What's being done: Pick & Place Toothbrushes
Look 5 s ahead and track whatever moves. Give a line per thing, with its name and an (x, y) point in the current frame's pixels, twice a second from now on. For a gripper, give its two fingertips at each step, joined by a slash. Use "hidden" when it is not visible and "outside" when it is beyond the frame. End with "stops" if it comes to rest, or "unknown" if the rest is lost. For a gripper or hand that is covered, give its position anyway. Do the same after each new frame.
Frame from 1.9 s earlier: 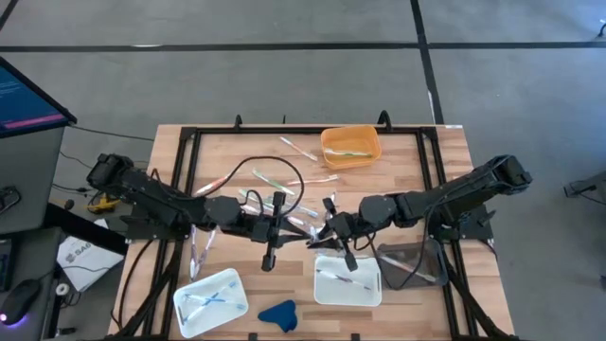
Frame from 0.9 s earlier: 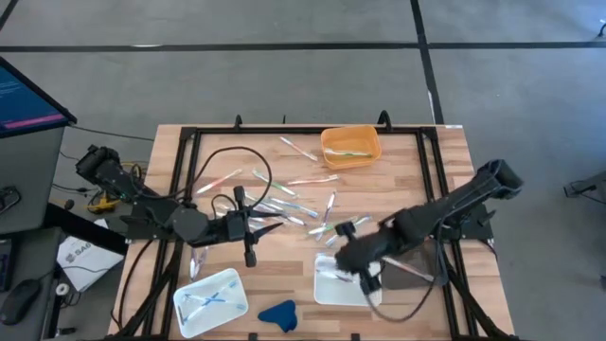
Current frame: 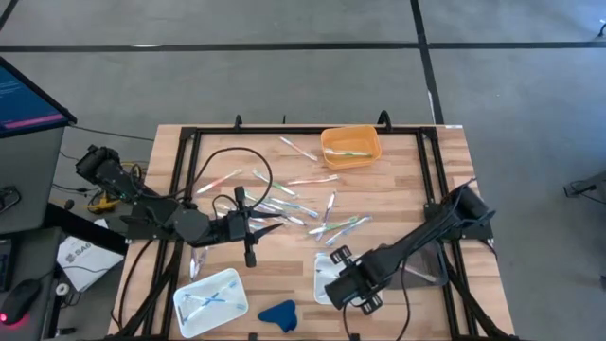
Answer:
robot's left gripper: (283, 215)/(284, 222) (283, 215)/(284, 222) (283, 215)/(284, 222) (283, 215)/(284, 222) (283, 215)/(284, 222) (283, 216)/(284, 222) (282, 216)/(284, 223) (284, 207)/(286, 213) (285, 186)/(288, 192) (296, 159)/(298, 163) (309, 174)/(311, 178)
robot's right gripper: (348, 282)/(348, 282) (349, 282)/(348, 280) (350, 283)/(348, 280) (350, 285)/(344, 272) (339, 283)/(334, 271) (340, 280)/(337, 272) (343, 284)/(340, 277) (345, 244)/(342, 237) (345, 218)/(343, 210) (365, 227)/(362, 220) (371, 236)/(367, 229)

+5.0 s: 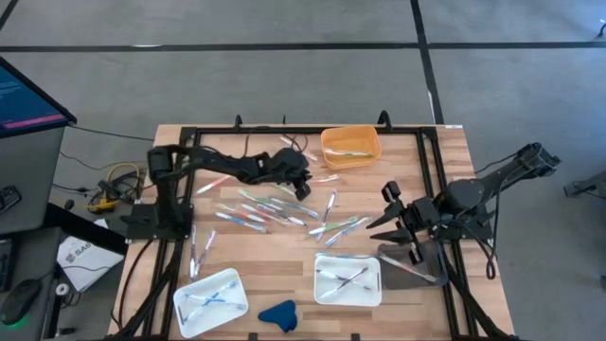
red and white wrapped toothbrush: (312, 181) (312, 181) (312, 184) (313, 186) (316, 191) (315, 213) (309, 222) (309, 223) (309, 224) (312, 225) (316, 225)
robot's left gripper: (309, 174)/(311, 178) (309, 179)/(311, 185) (309, 182)/(311, 185) (312, 190)/(312, 190) (312, 192)/(312, 193) (311, 212)/(311, 212) (310, 219)/(310, 219) (310, 223)/(310, 223) (311, 222)/(311, 222) (317, 220)/(317, 220) (318, 222)/(318, 223)
robot's right gripper: (371, 236)/(367, 229) (370, 236)/(367, 229) (370, 237)/(367, 229) (370, 237)/(367, 229) (362, 238)/(360, 230) (333, 219)/(333, 215) (322, 228)/(321, 223) (318, 221)/(318, 214) stops

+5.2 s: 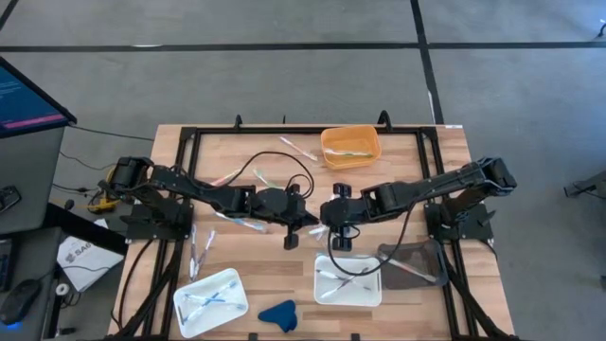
red and white wrapped toothbrush: (317, 225) (323, 227) (329, 228) (354, 233) (371, 245) (386, 258) (401, 268) (405, 271) (406, 269) stops
robot's left gripper: (318, 222)/(318, 223) (318, 221)/(318, 224) (317, 218)/(317, 221) (320, 208)/(320, 212) (323, 200)/(322, 203) (322, 195)/(322, 199) (321, 192)/(321, 196) (320, 196)/(319, 200) stops
robot's right gripper: (324, 222)/(324, 217) (324, 221)/(324, 219) (327, 231)/(327, 230) (348, 245)/(348, 244) (371, 254)/(372, 253) (395, 263)/(396, 262) (411, 277)/(412, 276) (414, 283)/(415, 282) (416, 280)/(417, 279) (418, 274)/(419, 272) (415, 269)/(418, 266)

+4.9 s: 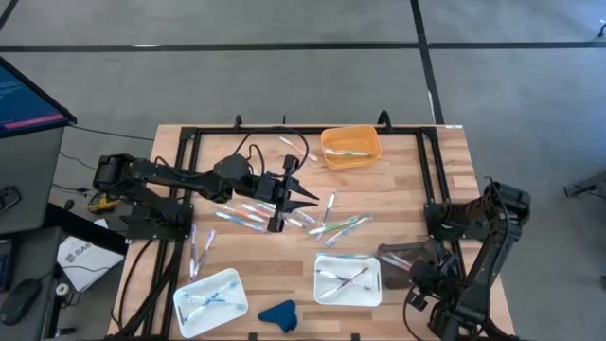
robot's right gripper: (416, 270)/(418, 267) (415, 271)/(417, 268) (410, 269)/(419, 258) (421, 269)/(428, 264) (422, 273)/(422, 273) (428, 275)/(428, 275) (430, 275)/(430, 275) (433, 277)/(433, 277) (435, 273)/(435, 273) (433, 275)/(433, 275) (428, 265)/(428, 265)

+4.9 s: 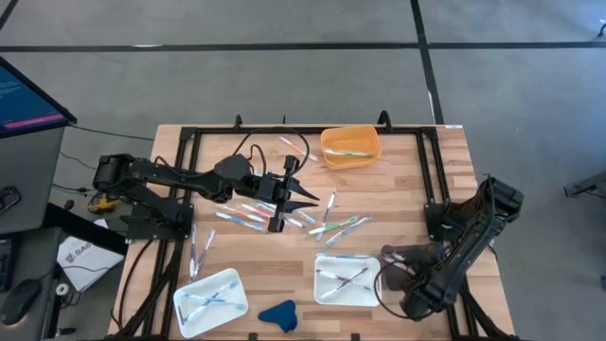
robot's left gripper: (320, 201)/(319, 205) (320, 201)/(319, 205) (320, 201)/(319, 205) (320, 201)/(319, 205) (320, 201)/(319, 205) (320, 201)/(319, 205) (320, 202)/(319, 206) (321, 208)/(320, 211) (312, 242)/(311, 245) (303, 262)/(301, 265) (293, 246)/(293, 250)
robot's right gripper: (428, 266)/(428, 266) (420, 269)/(423, 267) (415, 272)/(423, 266) (418, 268)/(419, 268) (415, 268)/(417, 266) (412, 268)/(415, 265) (407, 266)/(417, 256) (372, 250)/(379, 234) (351, 257)/(353, 238) (330, 257)/(325, 239) (325, 226)/(319, 210)

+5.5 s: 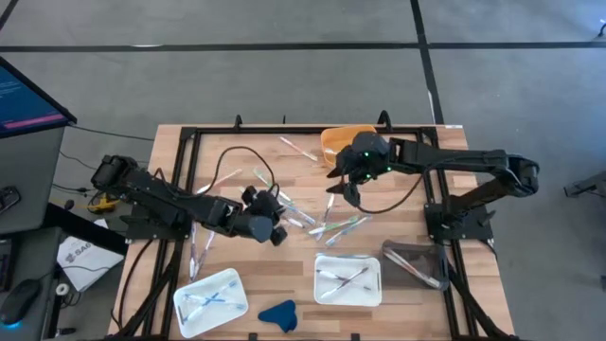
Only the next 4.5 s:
robot's left gripper: (283, 207)/(285, 209) (281, 191)/(283, 194) (266, 173)/(268, 175) (275, 179)/(277, 181) (277, 186)/(279, 188) (281, 184)/(283, 186) (266, 178)/(266, 181) (264, 187)/(263, 191) (275, 180)/(273, 193) (271, 180)/(271, 191)
robot's right gripper: (326, 192)/(327, 179) (331, 207)/(331, 194) (338, 221)/(338, 209) (347, 233)/(343, 218) (347, 227)/(343, 212) stops

